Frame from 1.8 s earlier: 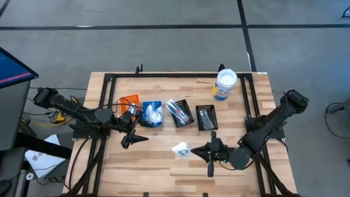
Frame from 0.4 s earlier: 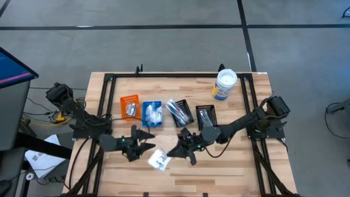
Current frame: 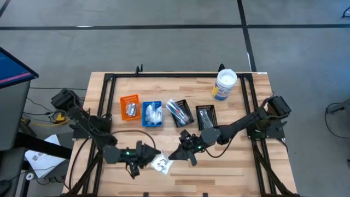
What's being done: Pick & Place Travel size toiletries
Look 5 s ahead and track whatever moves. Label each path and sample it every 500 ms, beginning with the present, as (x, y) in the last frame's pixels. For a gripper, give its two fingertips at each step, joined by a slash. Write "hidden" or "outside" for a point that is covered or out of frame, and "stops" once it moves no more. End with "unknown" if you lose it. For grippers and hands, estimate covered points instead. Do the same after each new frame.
small plastic bag of white toiletries: (161, 164) (162, 166) (160, 166) (158, 161) (156, 156) (161, 153) (165, 148) (162, 139) (156, 129) (152, 121) (152, 116)
robot's left gripper: (161, 152)/(161, 157) (164, 157)/(164, 160) (162, 162)/(162, 162) (148, 166)/(148, 166) (152, 157)/(152, 157) (158, 156)/(158, 157) (164, 149)/(164, 149) (165, 148)/(164, 150) (154, 138)/(153, 146) (141, 116)/(141, 117) (140, 117)/(140, 117)
robot's right gripper: (169, 159)/(169, 159) (169, 160)/(169, 160) (167, 153)/(166, 151) (172, 157)/(165, 147) (166, 153)/(167, 143) (167, 152)/(170, 143) (166, 150)/(169, 141) (168, 145)/(168, 145) (164, 142)/(164, 142) (152, 120)/(152, 120) (151, 113)/(151, 113)

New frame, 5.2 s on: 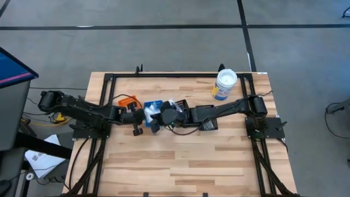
small plastic bag of white toiletries: (153, 114) (154, 113) (155, 112) (155, 112) (155, 112) (157, 113) (159, 115) (161, 117) (165, 117) (167, 117) (169, 118)
blue basket: (154, 113) (156, 113) (156, 113) (156, 112) (156, 112) (158, 114) (161, 115) (163, 117) (166, 117) stops
robot's left gripper: (143, 118)/(143, 118) (147, 116)/(147, 116) (145, 114)/(145, 114) (147, 116)/(147, 116) (147, 115)/(147, 115) (150, 115)/(150, 115) (151, 115)/(151, 115) (152, 116)/(152, 116) (157, 115)/(157, 115) (161, 116)/(161, 116) (161, 115)/(161, 115)
robot's right gripper: (151, 115)/(151, 115) (154, 110)/(155, 110) (155, 109)/(155, 109) (156, 110)/(156, 110) (156, 111)/(156, 110) (155, 109)/(155, 109) (156, 115)/(156, 115) (161, 114)/(161, 114) (163, 114)/(163, 114) (161, 116)/(163, 115) (158, 120)/(165, 116)

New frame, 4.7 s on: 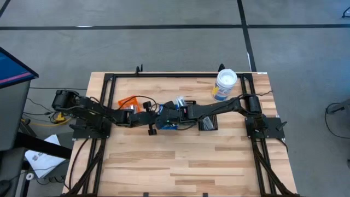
orange basket: (130, 109) (130, 109) (130, 109) (130, 109) (130, 109) (130, 109) (130, 109) (132, 110) (137, 114) (141, 117) (141, 117)
robot's left gripper: (162, 116)/(162, 116) (161, 116)/(161, 116) (161, 115)/(161, 115) (164, 115)/(164, 115) (165, 117)/(165, 117) (164, 118)/(164, 118) (144, 108)/(144, 108) (138, 113)/(138, 113) (141, 119)/(141, 119) (151, 124)/(151, 124) (153, 119)/(153, 119)
robot's right gripper: (160, 117)/(164, 116) (158, 120)/(165, 116) (164, 116)/(172, 111) (171, 127)/(178, 118) (175, 138)/(180, 127) (175, 138)/(181, 128) (191, 130)/(198, 123) (197, 127)/(198, 125) (201, 123)/(201, 123) (201, 121)/(201, 121) (185, 125)/(185, 125)

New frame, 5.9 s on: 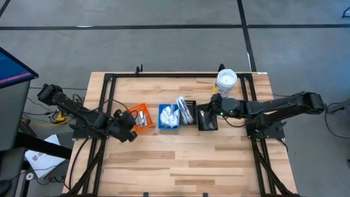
orange basket: (141, 117) (141, 117) (143, 117) (146, 116) (150, 118) (152, 120) stops
robot's left gripper: (137, 123)/(137, 123) (125, 120)/(125, 120) (129, 115)/(129, 115) (136, 109)/(136, 109) (141, 110)/(141, 110) (142, 118)/(142, 118) (142, 117)/(142, 117) (142, 117)/(142, 117) (142, 117)/(142, 117) (142, 117)/(142, 117) (141, 119)/(141, 119)
robot's right gripper: (197, 106)/(197, 106) (204, 105)/(204, 105) (212, 107)/(212, 107) (211, 107)/(211, 107) (195, 114)/(195, 114) (187, 117)/(187, 117) (186, 124)/(186, 124) (186, 124)/(186, 124) (190, 122)/(190, 122) (215, 118)/(215, 118) (223, 116)/(223, 116)

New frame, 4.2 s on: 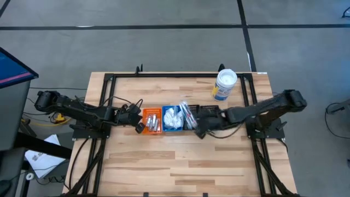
robot's left gripper: (142, 117)/(142, 117) (142, 117)/(142, 117) (142, 120)/(142, 120) (146, 143)/(146, 143) (150, 136)/(150, 136) (150, 133)/(150, 133) (149, 137)/(149, 137) (146, 135)/(146, 135) (147, 133)/(147, 133) (146, 130)/(146, 130) (148, 126)/(148, 126)
robot's right gripper: (197, 120)/(197, 120) (220, 118)/(220, 118) (222, 115)/(222, 115) (220, 115)/(220, 115) (218, 116)/(218, 116) (213, 117)/(213, 117) (207, 114)/(207, 114) (208, 126)/(208, 126) (212, 120)/(212, 120) (219, 112)/(219, 112) (220, 108)/(220, 108)

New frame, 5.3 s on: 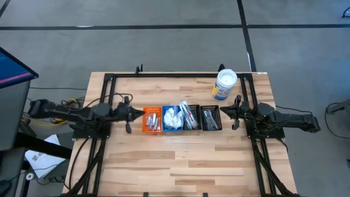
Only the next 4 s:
robot's left gripper: (146, 113)/(146, 113) (139, 111)/(139, 111) (140, 113)/(140, 114) (143, 115)/(143, 115) stops

